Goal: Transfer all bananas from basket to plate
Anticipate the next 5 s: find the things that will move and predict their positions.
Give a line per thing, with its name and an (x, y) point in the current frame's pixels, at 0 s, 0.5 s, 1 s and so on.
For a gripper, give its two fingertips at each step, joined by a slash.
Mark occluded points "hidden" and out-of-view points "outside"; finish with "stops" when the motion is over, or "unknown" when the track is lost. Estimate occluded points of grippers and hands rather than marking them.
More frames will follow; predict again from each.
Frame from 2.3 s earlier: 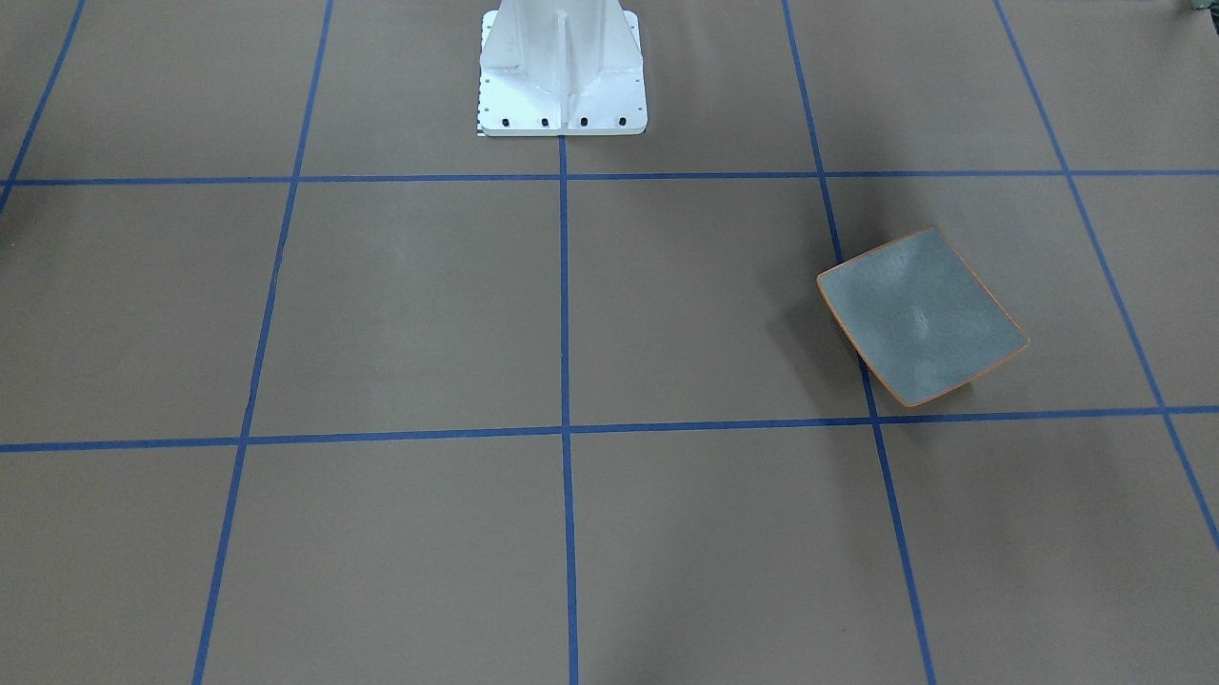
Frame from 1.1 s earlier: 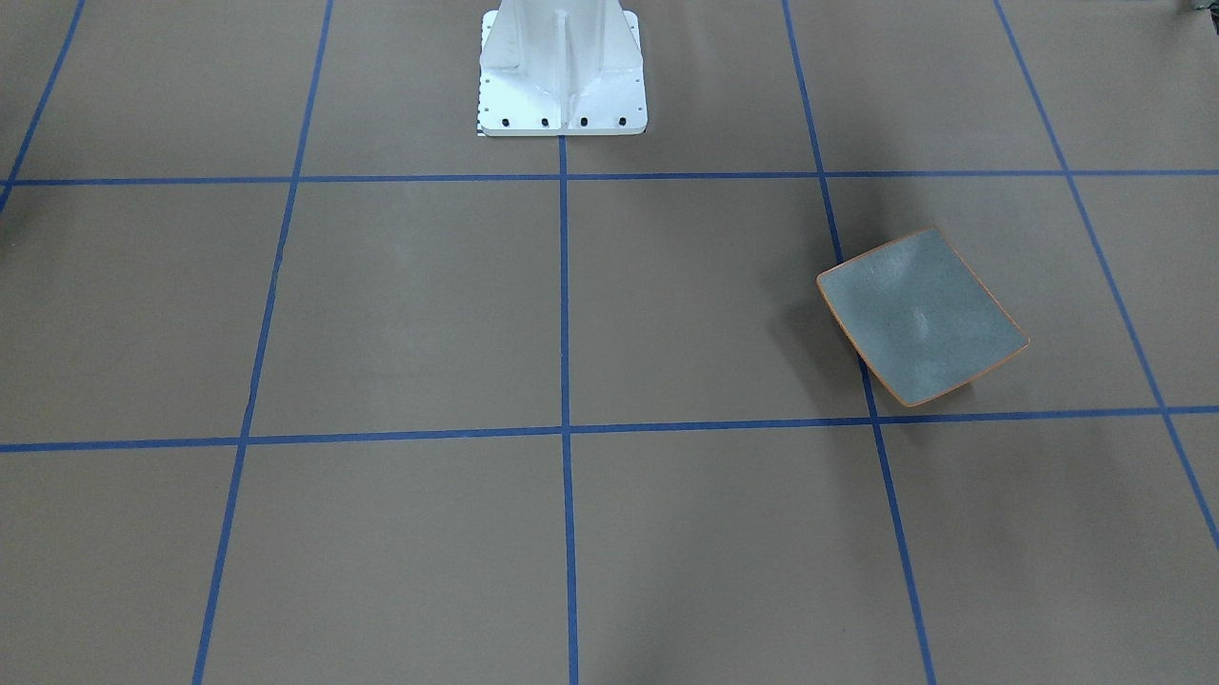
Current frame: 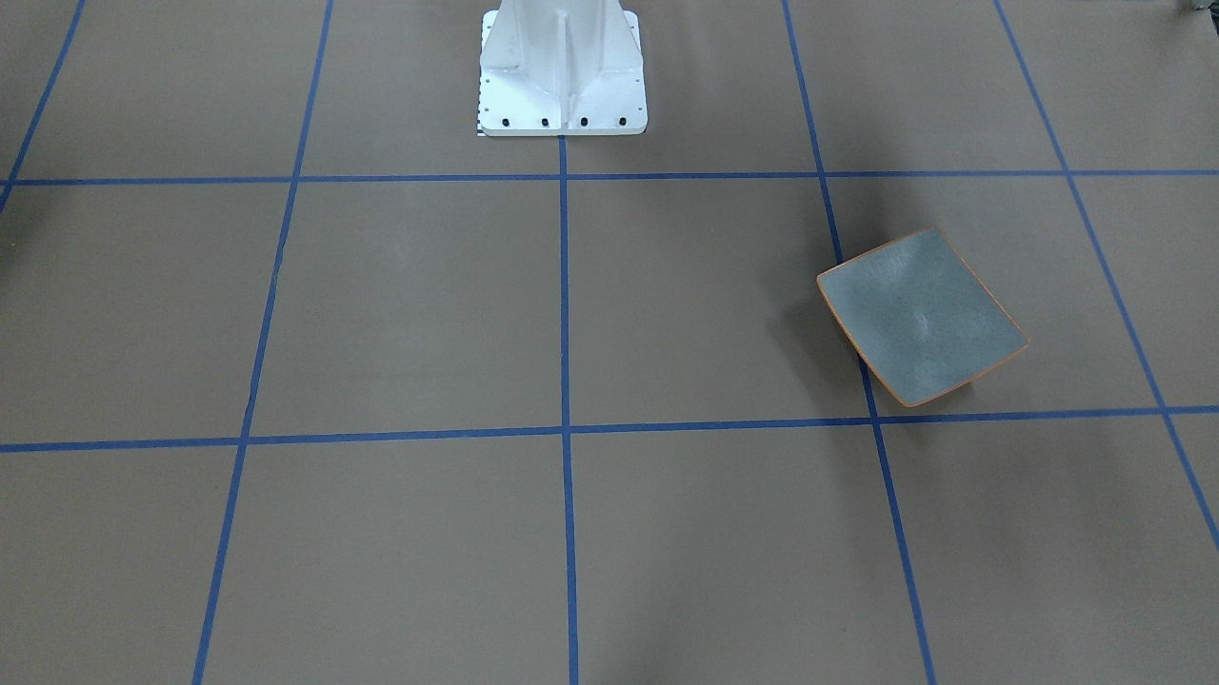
slim yellow banana: hidden hidden hidden hidden hidden (472, 249) (514, 228) (556, 207) (576, 199) stops
robot's left gripper: outside outside outside outside/(1150, 300) (998, 323)/(927, 310) (860, 310)/(790, 296) (744, 299)/(678, 289) (699, 294)/(637, 282) (671, 281)/(611, 264) (627, 252)/(566, 233) (603, 225)/(542, 203)
robot's right gripper: outside outside outside (168, 320)/(122, 326) (431, 228)/(390, 236) (542, 178)/(504, 187) (566, 166)/(528, 174) (585, 155)/(548, 166) (606, 147)/(569, 162) stops

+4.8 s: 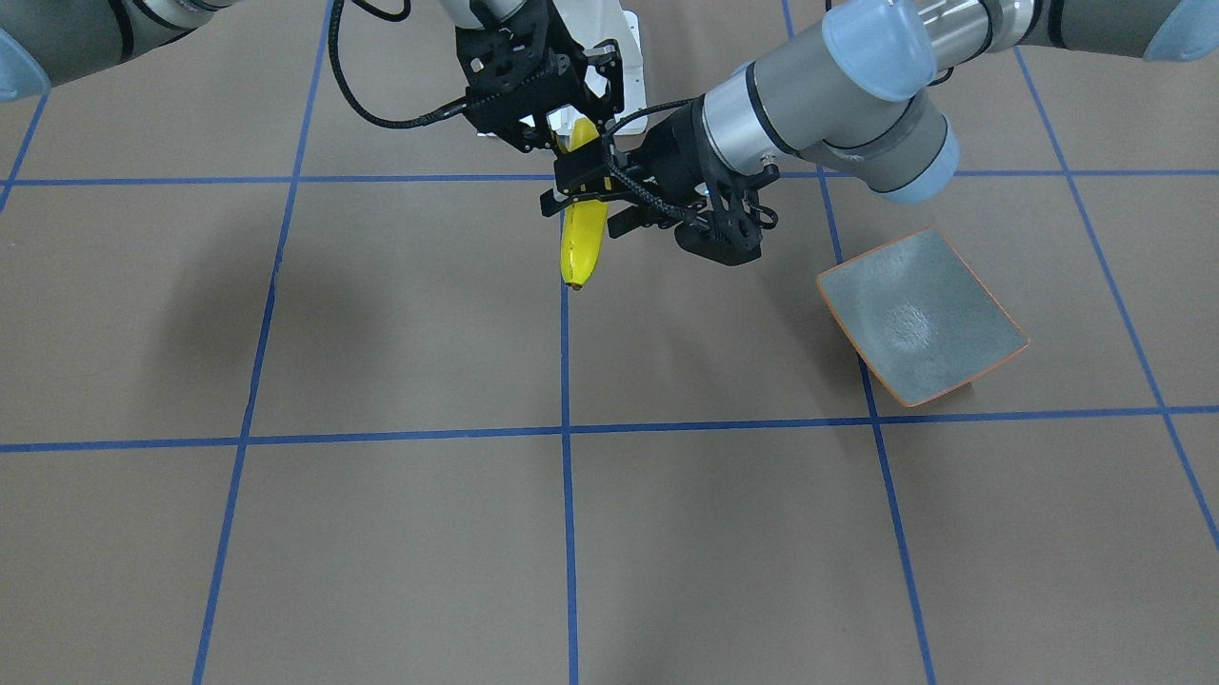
slim yellow banana: (583, 202) (583, 200) (587, 198) (603, 204) (687, 259) (772, 314) (855, 309) (887, 313) (900, 325) (912, 333) (921, 318)
robot's left gripper: (608, 232)/(546, 210) (591, 219)/(544, 201) (584, 209)/(554, 201) (585, 209)/(556, 202) (625, 244)/(598, 241) (756, 321)/(728, 320) (863, 315)/(823, 315) (931, 312)/(892, 315) (932, 318)/(896, 320) (942, 319)/(888, 322) (961, 316)/(883, 317)
robot's right gripper: (609, 150)/(572, 165) (610, 149)/(573, 165) (610, 150)/(571, 167) (627, 128)/(549, 163) (557, 119)/(477, 156) (459, 160)/(379, 188) (430, 191)/(350, 214) (415, 204)/(336, 225) (415, 206)/(335, 227) (415, 207)/(335, 227) (389, 221)/(308, 242)

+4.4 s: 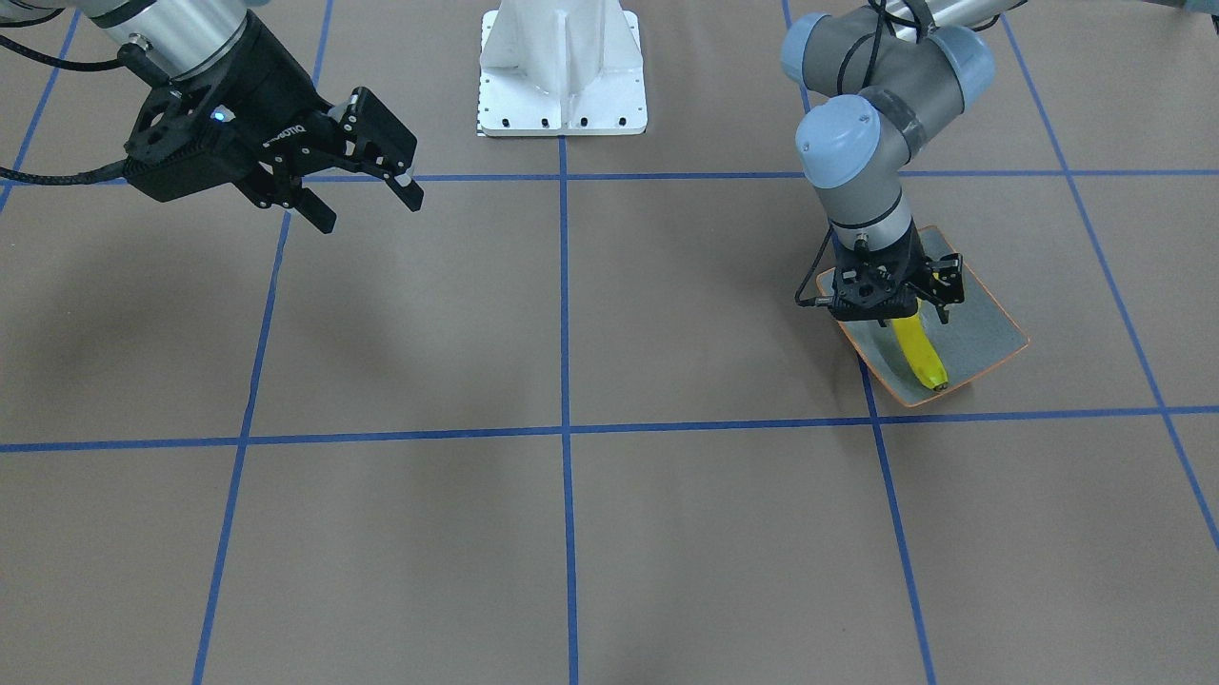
slim yellow banana: (910, 335) (919, 320) (926, 310) stops
robot's left gripper: (935, 321)/(896, 323) (959, 316)/(883, 317) (933, 309)/(850, 306) (895, 303)/(812, 298) (875, 310)/(795, 304) (849, 318)/(771, 311) (837, 318)/(761, 310) (824, 318)/(748, 309) (812, 321)/(737, 311) stops
robot's right gripper: (415, 206)/(335, 227) (399, 217)/(318, 238) (285, 265)/(201, 285) (71, 310)/outside outside outside outside outside outside outside outside

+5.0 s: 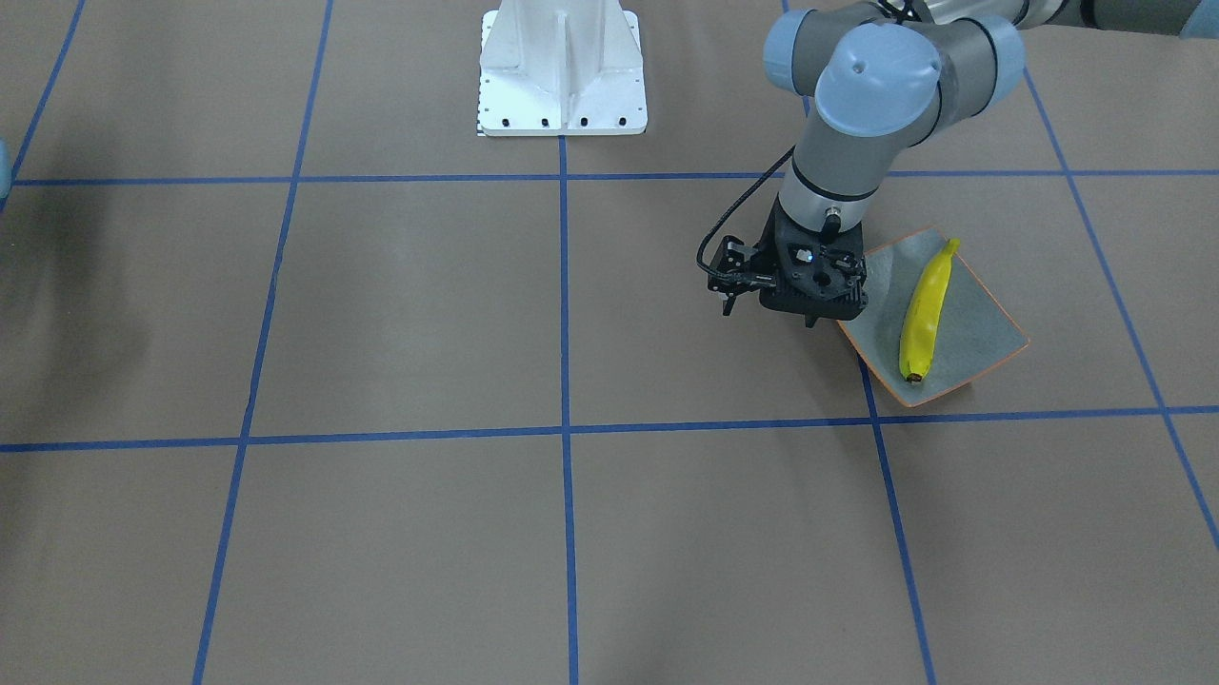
large curved yellow banana: hidden hidden hidden hidden hidden hidden hidden hidden (21, 380) (176, 332) (331, 283)
robot's left gripper: (805, 322)/(729, 310) (804, 322)/(729, 310) (804, 322)/(728, 310) (805, 323)/(730, 312) (807, 325)/(732, 315) (807, 341)/(733, 330) (803, 345)/(731, 335) (777, 343)/(705, 336) (739, 334)/(672, 333) (702, 321)/(643, 323) (638, 284)/(592, 287)
robot's right gripper: outside outside outside outside outside outside outside outside (51, 328)/(3, 335) (250, 291)/(213, 299) (380, 237)/(347, 249)

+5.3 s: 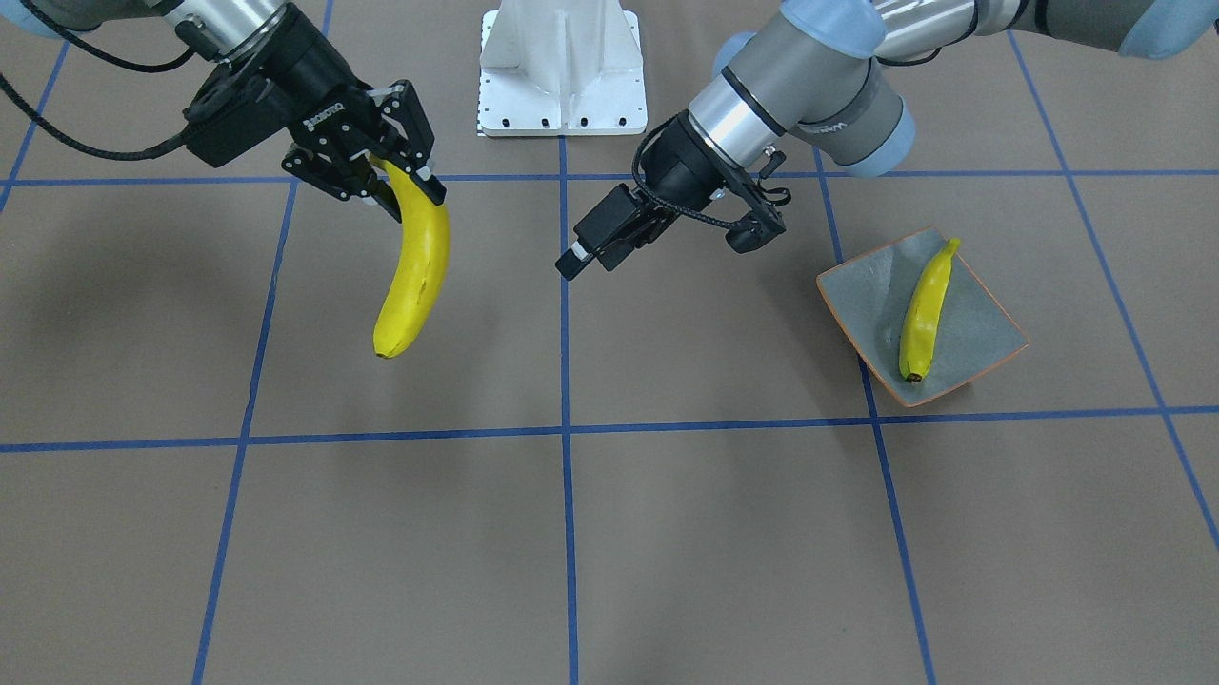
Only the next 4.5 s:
large curved yellow banana: (417, 257) (467, 229) (479, 216) (484, 206) (490, 196) (491, 195) (492, 195) (494, 196) (496, 197) (524, 210)
robot's left gripper: (603, 268)/(565, 274) (573, 250)/(542, 265) (562, 243)/(530, 257) (532, 216)/(492, 223) (520, 208)/(479, 213) (512, 206)/(473, 210) (495, 211)/(476, 213) (494, 207)/(476, 210) (498, 210)/(480, 214) (518, 225)/(502, 230)
robot's right gripper: (438, 203)/(407, 218) (493, 175)/(462, 192) (508, 151)/(477, 170) (510, 147)/(480, 166) (511, 137)/(481, 158) (512, 136)/(481, 156) (509, 136)/(479, 157) (515, 128)/(472, 157) (510, 100)/(444, 147) (360, 112)/(294, 158)

